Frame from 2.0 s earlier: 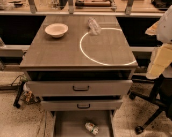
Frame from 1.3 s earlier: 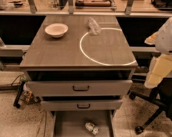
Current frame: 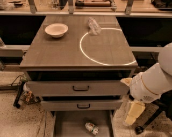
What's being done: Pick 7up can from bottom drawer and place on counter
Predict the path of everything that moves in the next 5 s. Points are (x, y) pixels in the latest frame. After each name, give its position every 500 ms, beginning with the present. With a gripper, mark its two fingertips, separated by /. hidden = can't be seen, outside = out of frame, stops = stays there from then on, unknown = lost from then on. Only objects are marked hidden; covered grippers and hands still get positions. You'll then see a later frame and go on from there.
robot gripper: (126, 124)/(121, 81) (117, 133)/(116, 91) (111, 136)/(112, 98) (106, 136)/(108, 102) (102, 136)/(105, 107) (98, 136)/(101, 112) (93, 136)/(98, 114) (90, 136)/(97, 115) (88, 136)/(96, 117) (85, 136)/(94, 119) (83, 136)/(92, 120)

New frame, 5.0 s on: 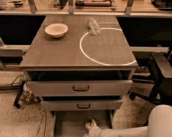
green and white 7up can: (92, 128) (92, 128) (92, 128) (92, 128) (92, 127) (93, 128) (94, 128) (101, 121) (107, 118) (112, 117) (116, 117)
robot gripper: (83, 136)/(92, 120) (82, 136)/(93, 118) (82, 136)/(95, 118) (85, 132)/(94, 121) (88, 130)/(94, 122) (88, 131)/(95, 122) (89, 131)/(96, 122) (97, 124)/(103, 115) (104, 122)/(109, 112) (108, 121)/(113, 111) (113, 121)/(118, 110)

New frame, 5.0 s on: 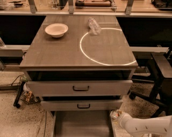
green and white 7up can: (116, 117) (123, 114) (127, 110) (127, 110) (134, 108) (144, 105) (155, 103) (158, 93) (160, 83) (162, 75) (164, 66)
robot gripper: (113, 121)/(118, 110) (120, 118)/(126, 108) (125, 115)/(129, 104) (125, 115)/(130, 103) (132, 113)/(137, 101) (143, 111)/(147, 98) (152, 109)/(157, 96) (154, 99)/(161, 85) (155, 90)/(164, 76) (156, 81)/(166, 67) (157, 72)/(169, 59)

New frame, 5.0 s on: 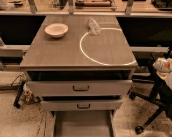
green and white 7up can: (164, 66) (155, 58) (146, 50) (131, 44) (117, 38) (115, 33) (114, 29) (107, 23) (101, 23) (96, 24) (94, 27)
robot gripper: (157, 72)/(169, 59) (148, 64)/(160, 51) (138, 56)/(151, 42) (124, 52)/(135, 36) (110, 46)/(121, 31) (108, 41)/(120, 26) (107, 37)/(119, 22) (100, 31)/(114, 18) (95, 29)/(108, 18) (90, 29)/(103, 20) (88, 32)/(100, 23)

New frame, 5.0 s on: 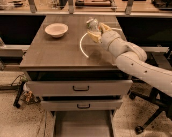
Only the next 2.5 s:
green and white 7up can: (94, 27) (96, 32) (93, 34) (88, 35) stops
robot gripper: (88, 32)/(100, 23) (89, 35)/(103, 26) (89, 40)/(109, 28) (89, 45)/(115, 30) (95, 44)/(126, 26) (119, 24)/(157, 7)

